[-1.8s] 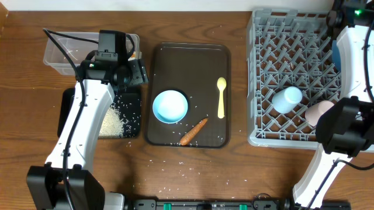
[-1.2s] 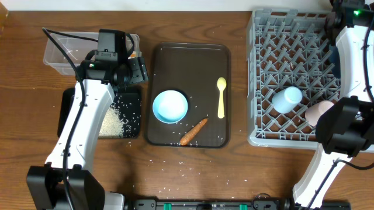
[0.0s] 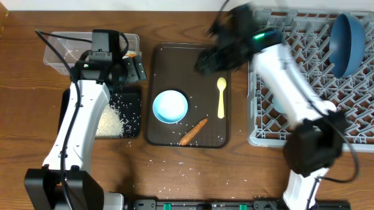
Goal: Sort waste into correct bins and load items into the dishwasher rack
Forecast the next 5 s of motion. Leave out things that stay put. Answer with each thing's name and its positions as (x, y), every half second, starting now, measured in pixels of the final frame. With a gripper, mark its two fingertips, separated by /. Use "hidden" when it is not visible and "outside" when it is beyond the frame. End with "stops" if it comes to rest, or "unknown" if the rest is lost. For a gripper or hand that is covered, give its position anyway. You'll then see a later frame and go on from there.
small light blue bowl: (170, 107) (169, 107) (183, 93) (226, 47) hidden (319, 22) (314, 27) (299, 35) (293, 44) (283, 53) (282, 54)
robot's right gripper: (194, 70)/(213, 66) (180, 102)/(184, 101) (189, 99)/(189, 99) (279, 27)/(279, 27) (319, 23)/(319, 23) (337, 18)/(337, 18) (326, 20)/(326, 20) (311, 23)/(311, 23) (300, 35)/(304, 31) (274, 45)/(289, 25) (220, 57)/(241, 40)

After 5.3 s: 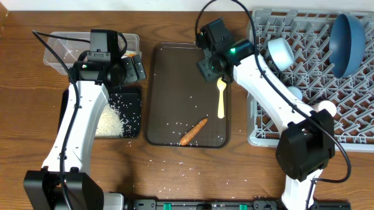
yellow spoon: (221, 97) (221, 97) (223, 97) (219, 89) (216, 90) (215, 90) (242, 73) (263, 70) (262, 80) (260, 84) (260, 84)
robot's left gripper: (111, 77)/(139, 69) (111, 77)/(139, 69) (111, 77)/(139, 69) (111, 77)/(139, 69) (111, 77)/(139, 69) (111, 77)/(139, 69) (111, 77)/(139, 69) (111, 77)/(139, 69) (111, 76)/(139, 68) (149, 91)/(173, 91) (179, 120)/(199, 131)
robot's right gripper: (203, 71)/(217, 65) (211, 86)/(227, 85) (214, 90)/(227, 90) (218, 87)/(222, 87) (215, 91)/(217, 91) (216, 94)/(217, 94) (237, 75)/(238, 75) (271, 63)/(273, 63) (261, 66)/(277, 67) (262, 59)/(290, 59) (260, 60)/(292, 58)

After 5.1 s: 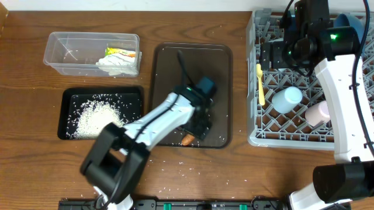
orange carrot: (195, 132) (196, 130) (182, 123) (136, 114) (109, 109) stops
robot's left gripper: (182, 124)/(201, 136) (195, 132)/(198, 134) (178, 115)/(181, 116) (108, 98)/(111, 95) (108, 113)/(113, 108) (95, 111)/(113, 95) (87, 104)/(108, 84) stops
robot's right gripper: (260, 60)/(292, 58) (260, 61)/(292, 59) (260, 61)/(292, 59) (260, 61)/(292, 59) (260, 61)/(292, 59) (260, 59)/(292, 58) (299, 63)/(346, 58) (335, 95)/outside (296, 101)/(335, 102) (273, 119)/(306, 118) (273, 120)/(305, 118)

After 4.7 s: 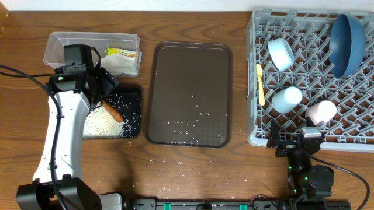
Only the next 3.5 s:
robot's left gripper: (87, 105)/(108, 84) (87, 105)/(108, 84) (72, 90)/(98, 71) (96, 113)/(129, 114) (101, 121)/(132, 121) stops

